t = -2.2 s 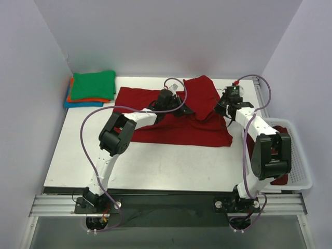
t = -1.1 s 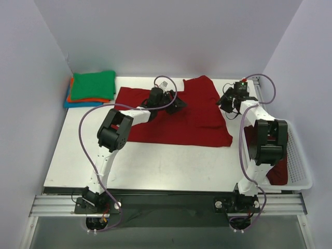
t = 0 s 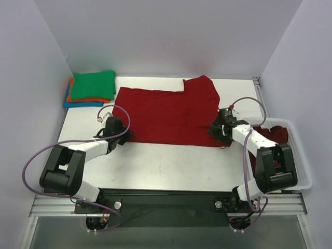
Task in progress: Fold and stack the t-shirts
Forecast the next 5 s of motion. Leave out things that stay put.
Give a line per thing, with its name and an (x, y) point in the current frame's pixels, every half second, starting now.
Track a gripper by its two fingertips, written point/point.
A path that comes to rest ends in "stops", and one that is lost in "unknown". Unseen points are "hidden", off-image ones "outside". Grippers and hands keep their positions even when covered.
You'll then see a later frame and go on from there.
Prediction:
red t-shirt: (173, 115) (173, 115) (173, 115) (169, 119) (168, 134) (166, 141) (165, 143) (165, 143) (170, 140) (171, 139) (165, 140)
left gripper: (123, 144)/(132, 134) (111, 149)/(119, 141) (111, 144)/(116, 138) (109, 148)/(112, 144) (101, 162)/(104, 158) (94, 166)/(103, 149) (113, 147)/(128, 134) (120, 156)/(137, 145) (119, 159)/(135, 149) (118, 159)/(132, 149) (110, 160)/(123, 146)
right gripper: (209, 132)/(219, 141) (213, 140)/(224, 148) (217, 141)/(225, 148) (220, 142)/(224, 147) (227, 157)/(229, 161) (223, 156)/(235, 170) (217, 119)/(227, 128) (211, 125)/(217, 131) (214, 118)/(220, 123) (215, 116)/(222, 121) (217, 129)/(225, 135)

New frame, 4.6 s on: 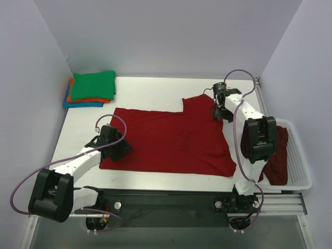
red t-shirt: (171, 139) (164, 140) (163, 140) (163, 139) (163, 138) (163, 138) (162, 139) (160, 141) stops
left gripper: (118, 159)/(131, 148) (108, 160)/(122, 145) (108, 160)/(121, 145) (107, 160)/(121, 145) (107, 160)/(121, 145) (107, 160)/(121, 145) (106, 162)/(120, 146) (104, 159)/(118, 143) (101, 147)/(116, 130) (102, 118)/(114, 105) (104, 111)/(116, 101)
right gripper: (215, 116)/(222, 121) (217, 131)/(225, 137) (214, 126)/(219, 132) (209, 117)/(214, 120) (206, 119)/(214, 123) (199, 136)/(213, 144) (200, 154)/(214, 164) (205, 153)/(219, 164) (204, 132)/(219, 143) (199, 100)/(211, 108) (196, 97)/(207, 103)

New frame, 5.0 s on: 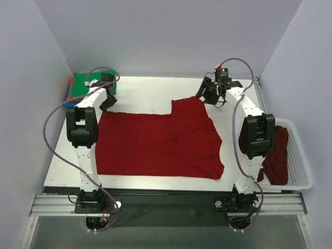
red t-shirt: (158, 142) (158, 142) (158, 142) (158, 142) (159, 142) (159, 141) (162, 136) (162, 135) (161, 137) (160, 141) (160, 144)
left gripper: (104, 110)/(116, 101) (104, 112)/(113, 103) (104, 112)/(112, 104) (104, 112)/(112, 104) (106, 112)/(112, 106) (107, 112)/(111, 109) (105, 109)/(108, 106) (105, 110)/(108, 107) (101, 111)/(104, 108) (97, 116)/(100, 113) (97, 123)/(99, 121)
right gripper: (196, 96)/(207, 103) (198, 98)/(208, 105) (199, 103)/(209, 110) (199, 96)/(208, 103) (198, 96)/(204, 101) (202, 94)/(205, 97) (207, 89)/(210, 92) (209, 93)/(212, 96) (213, 102)/(216, 105) (217, 114)/(219, 117) (219, 123)/(221, 126)

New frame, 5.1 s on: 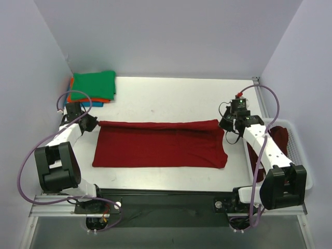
left gripper: (97, 124)/(99, 122) (98, 128)/(100, 126) (98, 136)/(100, 134) (97, 136)/(99, 134) (93, 145)/(102, 128) (101, 140)/(113, 126) (105, 139)/(119, 127) (106, 139)/(120, 127) (108, 139)/(121, 127) (110, 140)/(123, 127) (113, 140)/(126, 129)
right gripper: (219, 124)/(222, 127) (217, 133)/(220, 136) (217, 139)/(220, 142) (218, 140)/(220, 143) (210, 140)/(221, 148) (193, 124)/(205, 128) (188, 128)/(198, 130) (187, 133)/(192, 134) (178, 145)/(184, 147) (179, 149)/(185, 151) (195, 138)/(205, 141)

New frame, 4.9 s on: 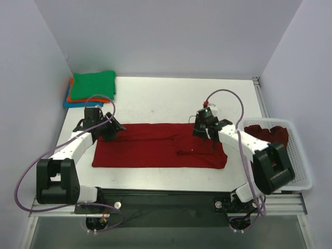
left gripper: (113, 140)/(126, 129) (113, 140)/(126, 129) (114, 140)/(128, 129) (120, 140)/(131, 131) (120, 140)/(131, 130) (119, 139)/(130, 130) (118, 139)/(130, 129) (122, 137)/(134, 128) (128, 135)/(139, 128) (127, 133)/(135, 127) (123, 131)/(131, 126)
right gripper: (193, 134)/(204, 138) (200, 152)/(208, 155) (200, 154)/(208, 157) (197, 156)/(205, 158) (201, 157)/(208, 160) (204, 157)/(210, 160) (207, 163)/(213, 166) (204, 157)/(213, 163) (186, 142)/(197, 146) (174, 140)/(182, 142) (175, 143)/(182, 145)

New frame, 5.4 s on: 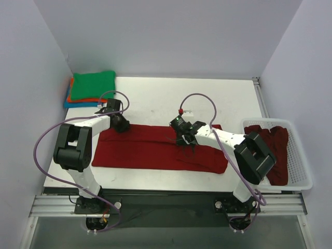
red t-shirt: (160, 147) (160, 147) (161, 147) (162, 146) (173, 147) (178, 149) (178, 150) (183, 143) (185, 139) stops
left gripper: (122, 132)/(129, 127) (126, 141)/(134, 137) (130, 151)/(138, 147) (140, 159)/(148, 156) (171, 165)/(179, 162) (163, 162)/(171, 158) (159, 180)/(166, 176) (168, 150)/(175, 147) (168, 121)/(175, 118) (164, 108)/(171, 106) (162, 105)/(168, 102)
right gripper: (177, 144)/(184, 146) (186, 145)/(194, 150) (195, 147)/(205, 153) (199, 136)/(210, 143) (191, 108)/(203, 114) (198, 107)/(212, 112) (192, 121)/(207, 125) (189, 110)/(204, 114) (190, 99)/(205, 104) (193, 118)/(208, 122) (199, 141)/(213, 146)

